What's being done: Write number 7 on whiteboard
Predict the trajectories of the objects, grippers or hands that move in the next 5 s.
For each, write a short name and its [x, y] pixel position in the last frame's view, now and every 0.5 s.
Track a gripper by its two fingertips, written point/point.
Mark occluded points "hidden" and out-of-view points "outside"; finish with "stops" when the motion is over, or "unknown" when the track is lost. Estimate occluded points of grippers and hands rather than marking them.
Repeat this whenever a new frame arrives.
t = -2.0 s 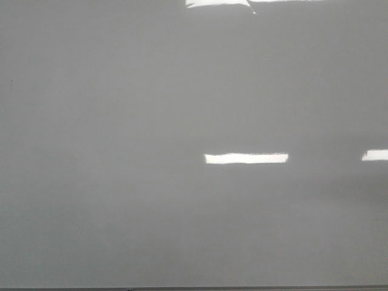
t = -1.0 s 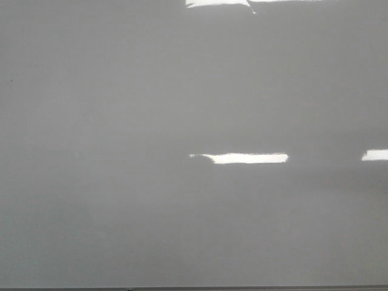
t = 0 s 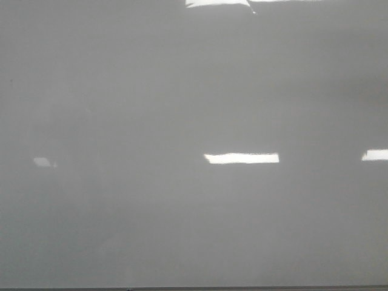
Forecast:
whiteboard marker with red magnet taped on: hidden hidden hidden hidden hidden hidden hidden hidden [25, 19] [137, 84] [171, 97]
left gripper: outside outside outside outside outside outside outside outside [16, 59]/[22, 48] [101, 142]/[116, 127] [129, 161]/[147, 145]
right gripper: outside outside outside outside outside outside outside outside outside [379, 67]/[371, 95] [284, 110]/[258, 96]

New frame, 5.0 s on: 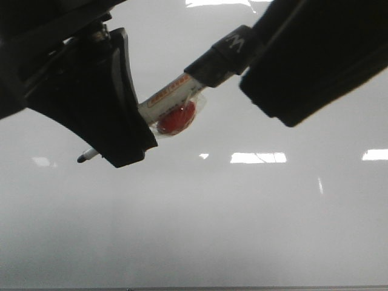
whiteboard marker with red magnet taped on: [172, 97] [177, 93] [181, 89] [178, 94] [191, 82] [323, 5] [305, 9] [246, 25] [248, 59] [249, 92] [238, 53]
left gripper: [129, 161]/[147, 145] [136, 155]/[154, 141] [141, 151]/[158, 137] [138, 155]/[155, 141] [101, 86]/[119, 67] outside outside outside outside outside outside
right gripper: [279, 112]/[252, 96] [216, 98]/[193, 80] [215, 87]/[194, 72] [209, 91]/[192, 78] [225, 76]/[208, 63] outside [341, 3]/[334, 1] [263, 21]/[256, 13] [263, 54]/[255, 45] [263, 88]/[255, 77] [261, 47]/[247, 33]

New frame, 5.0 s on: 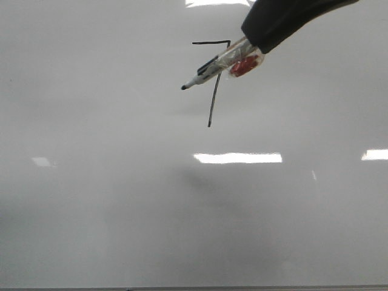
whiteboard marker with red magnet taped on: [238, 53] [234, 45] [234, 44] [190, 34] [79, 13] hidden hidden hidden hidden hidden hidden
left gripper: outside [141, 84]/[159, 49] [195, 141]/[212, 115] [161, 104]/[175, 82] [68, 61]/[79, 42] outside outside outside outside outside outside
right gripper: [261, 47]/[247, 33] [288, 33]/[264, 15] [287, 32]/[264, 14] [287, 30]/[264, 12] outside outside outside outside outside outside outside

